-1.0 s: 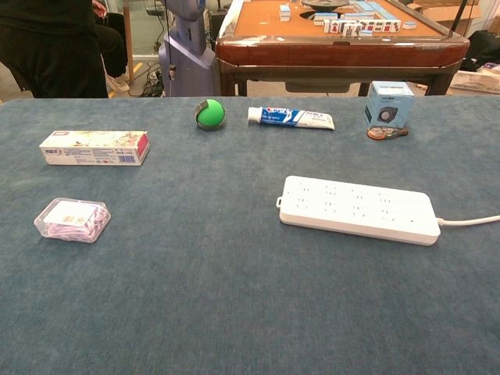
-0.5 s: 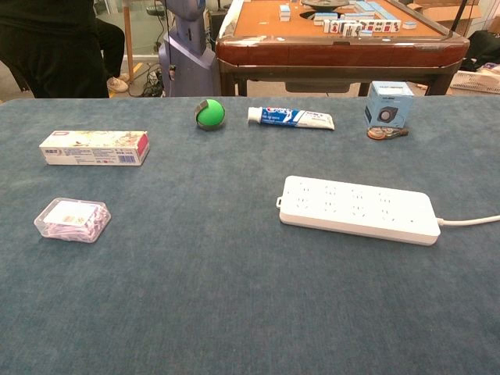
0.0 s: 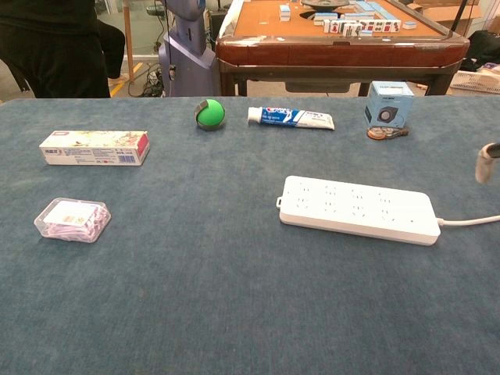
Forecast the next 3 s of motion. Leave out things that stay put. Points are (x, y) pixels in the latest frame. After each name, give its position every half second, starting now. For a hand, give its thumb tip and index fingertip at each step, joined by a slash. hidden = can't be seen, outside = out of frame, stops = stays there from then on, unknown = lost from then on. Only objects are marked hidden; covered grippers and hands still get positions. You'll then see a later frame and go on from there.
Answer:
white five-fingered robot hand: (498, 162)/(482, 180) (452, 173)/(426, 192) (438, 184)/(416, 202) (431, 190)/(412, 209) (427, 191)/(411, 213) (430, 182)/(409, 200) outside

